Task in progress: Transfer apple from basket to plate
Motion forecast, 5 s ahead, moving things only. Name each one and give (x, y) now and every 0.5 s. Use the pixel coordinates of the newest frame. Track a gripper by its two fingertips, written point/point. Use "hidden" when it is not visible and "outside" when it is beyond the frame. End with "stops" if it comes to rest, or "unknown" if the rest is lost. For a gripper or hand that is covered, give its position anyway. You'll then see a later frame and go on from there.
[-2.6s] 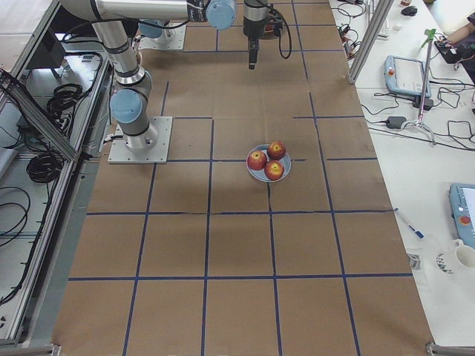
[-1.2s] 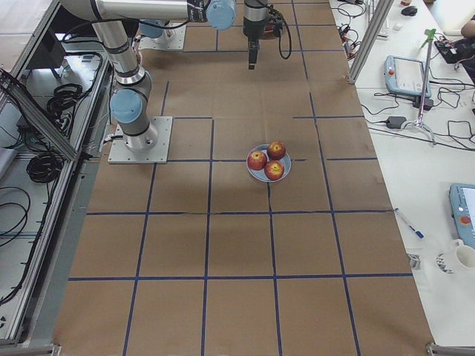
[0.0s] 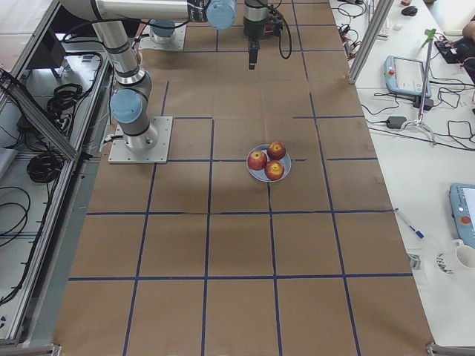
robot's left gripper: (265, 11)/(266, 19) (269, 16)/(269, 24) (267, 22)/(267, 29) (267, 23)/(267, 28) (271, 11)/(270, 16) (259, 37)/(258, 42) (252, 67)/(249, 73) (257, 75)/(255, 81) (260, 78)/(257, 84) (265, 67)/(261, 77) (272, 27)/(268, 38)

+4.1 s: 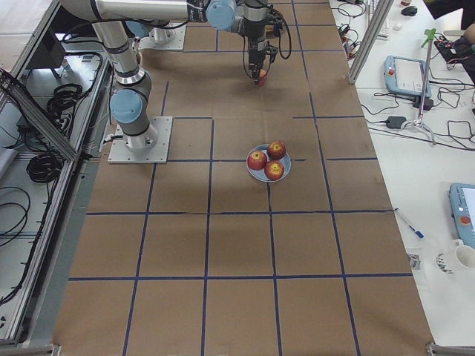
red-yellow apple: (260, 78) (260, 78) (260, 78) (260, 78) (260, 78) (260, 78) (260, 78) (260, 78) (260, 78) (262, 74) (266, 67)
robot's left gripper: (260, 78)/(258, 84) (267, 61)/(263, 72) (271, 18)/(268, 28) outside outside outside stops
robot's right gripper: (252, 54)/(251, 69) (252, 54)/(251, 69) (252, 54)/(252, 69) (255, 51)/(255, 66) (262, 42)/(261, 56) (268, 48)/(267, 61) (265, 67)/(265, 79) (262, 74)/(262, 86) (261, 75)/(261, 86) (262, 77)/(261, 84) (266, 67)/(266, 74)

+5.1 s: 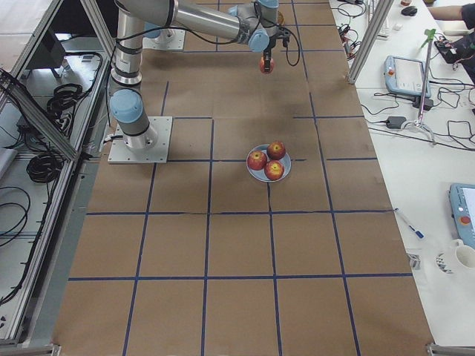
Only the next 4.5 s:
red-yellow apple: (266, 65) (270, 93) (273, 121) (275, 142) (274, 147) (273, 151) stops
robot's right gripper: (267, 66)/(267, 73) (279, 80)/(280, 88) (281, 118)/(282, 127) (274, 147)/(276, 157) (273, 152)/(274, 162) (273, 150)/(274, 161) (270, 146)/(272, 161) (268, 131)/(271, 149) (264, 90)/(265, 107) (254, 58)/(255, 73)

